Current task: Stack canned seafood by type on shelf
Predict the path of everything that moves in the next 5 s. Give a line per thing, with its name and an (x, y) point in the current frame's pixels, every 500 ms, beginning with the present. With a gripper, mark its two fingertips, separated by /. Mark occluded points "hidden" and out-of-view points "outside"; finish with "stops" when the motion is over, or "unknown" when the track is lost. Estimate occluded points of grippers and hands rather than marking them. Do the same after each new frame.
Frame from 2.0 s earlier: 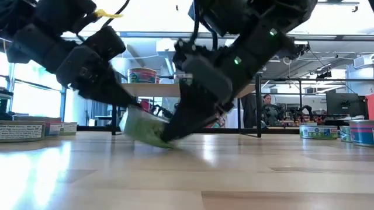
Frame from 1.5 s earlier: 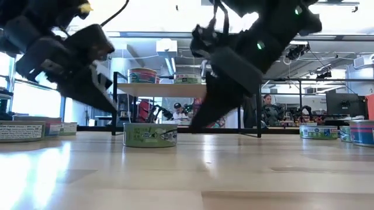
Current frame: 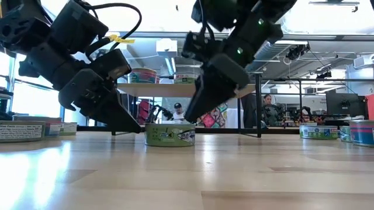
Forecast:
green albacore tuna can: (170, 135) (170, 135) (165, 136) (139, 131) (129, 132) (128, 133) (128, 135) (127, 136) (133, 136) (137, 135) (138, 135)
robot's left gripper: (140, 132)/(140, 132) (143, 136)/(143, 136) (148, 136)/(148, 136) (158, 122)/(158, 122) (151, 126)/(151, 126) (145, 131)/(145, 131) (134, 108)/(134, 108) (117, 116)/(117, 116) (120, 133)/(120, 133) (122, 135)/(122, 135) (134, 122)/(134, 122)
robot's right gripper: (188, 120)/(186, 117) (188, 134)/(183, 131) (176, 142)/(178, 140) (141, 145)/(151, 143) (140, 146)/(152, 144) (141, 146)/(152, 145) (147, 146)/(159, 144) (153, 146)/(163, 142) (154, 145)/(162, 132) (158, 136)/(155, 113) (155, 137)/(153, 118)

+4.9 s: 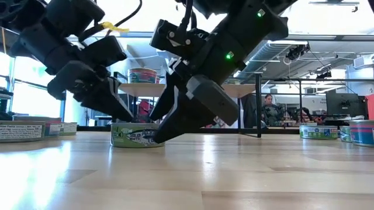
green albacore tuna can: (137, 135) (140, 135) (148, 135) (135, 136) (130, 136) (130, 136) (131, 136) (137, 136) (147, 136) (152, 135) (150, 131)
robot's left gripper: (131, 121)/(131, 121) (138, 130)/(138, 130) (139, 140)/(139, 140) (136, 122)/(136, 122) (144, 130)/(144, 130) (145, 139)/(145, 139) (143, 130)/(143, 130) (139, 103)/(139, 103) (123, 105)/(123, 105) (120, 106)/(120, 106) (123, 93)/(123, 93)
robot's right gripper: (155, 138)/(153, 118) (153, 136)/(152, 118) (155, 136)/(149, 113) (157, 138)/(154, 117) (154, 137)/(150, 117) (149, 133)/(146, 113) (155, 140)/(153, 124) (164, 141)/(162, 134) (178, 149)/(176, 145) (184, 151)/(184, 150) (173, 132)/(173, 132)

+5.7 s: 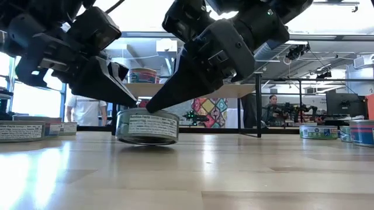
green albacore tuna can: (148, 127) (149, 126) (149, 126) (149, 125) (148, 125) (147, 125) (148, 125) (154, 121) (162, 120) (177, 115) (187, 108)
robot's left gripper: (133, 105)/(133, 105) (133, 103)/(117, 107) (132, 111)/(119, 116) (130, 114)/(127, 116) (125, 116)/(125, 116) (123, 116)/(123, 116) (134, 108)/(134, 108) (138, 105)/(138, 105) (132, 90)/(132, 90) (130, 91)/(117, 94) (155, 92)/(142, 102)
robot's right gripper: (149, 108)/(149, 108) (149, 108)/(149, 108) (146, 105)/(146, 105) (146, 105)/(146, 105) (145, 103)/(145, 103) (158, 110)/(152, 106) (170, 135)/(159, 113) (155, 130)/(152, 114) (171, 129)/(170, 119) (177, 130)/(177, 120) (190, 103)/(190, 97)

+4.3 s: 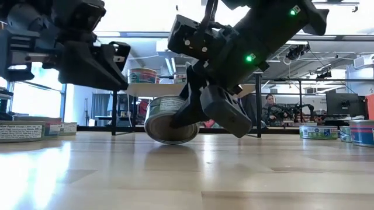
green albacore tuna can: (172, 120) (184, 109) (187, 109) (188, 110) (187, 107) (178, 95) (176, 97) (188, 109) (198, 101) (237, 70) (228, 69)
robot's left gripper: (126, 88)/(121, 89) (140, 95)/(125, 101) (166, 95)/(155, 106) (169, 94)/(160, 102) (169, 94)/(161, 103) (169, 95)/(160, 104) (166, 109)/(160, 114) (177, 111)/(174, 116) (177, 111)/(174, 116) (157, 123)/(150, 137) (160, 120)/(155, 134)
robot's right gripper: (176, 130)/(176, 119) (191, 113)/(190, 106) (189, 102)/(190, 97) (186, 100)/(187, 96) (187, 99)/(189, 96) (173, 73)/(176, 72) (176, 84)/(179, 81) (184, 94)/(183, 90) (184, 93)/(184, 91) (236, 46)/(235, 39) (223, 65)/(222, 59)

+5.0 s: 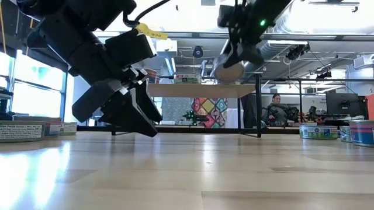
green albacore tuna can: (228, 69) (230, 76) (234, 77) stops
robot's left gripper: (160, 120)/(155, 134) (160, 120)/(155, 134) (159, 121)/(154, 135) (159, 121)/(154, 135) (159, 121)/(154, 135) (159, 121)/(154, 135) (159, 121)/(154, 135) (158, 122)/(153, 135) (159, 121)/(153, 135) (161, 119)/(155, 132) (166, 114)/(163, 125)
robot's right gripper: (223, 65)/(222, 59) (224, 73)/(223, 67) (223, 75)/(221, 66) (228, 61)/(227, 59) (240, 73)/(240, 73) (238, 75)/(238, 75) (242, 76)/(242, 76) (260, 64)/(260, 64) (298, 41)/(298, 41) (338, 69)/(338, 69) (319, 111)/(319, 111)

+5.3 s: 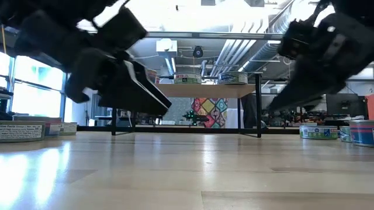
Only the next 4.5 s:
green can with white label: (63, 129) (63, 129) (63, 129) (63, 129) (63, 129) (63, 129) (67, 129) (71, 129) (69, 130) (74, 132)
pink and teal can: (37, 127) (37, 127) (37, 127) (37, 127) (37, 127) (37, 127) (37, 127) (33, 127) (24, 127) (17, 128)
olive can with nutrition label: (13, 132) (13, 132) (13, 132) (13, 132) (13, 132) (13, 132) (13, 132) (12, 132) (7, 132) (3, 132)
robot's left gripper: (170, 107)/(166, 114) (126, 67)/(123, 69) (99, 39)/(101, 39) (95, 41)/(95, 41) (75, 88)/(75, 88) (68, 109)/(68, 109) (67, 123)/(67, 123) (68, 127)/(68, 127) (64, 128)/(64, 128) (74, 131)/(74, 131)
robot's right gripper: (271, 109)/(271, 109) (176, 115)/(176, 115) (134, 109)/(134, 109) (134, 109)/(134, 109) (132, 109)/(132, 109) (132, 110)/(132, 110) (133, 112)/(133, 112) (133, 113)/(133, 113) (133, 113)/(133, 113) (165, 88)/(165, 88)

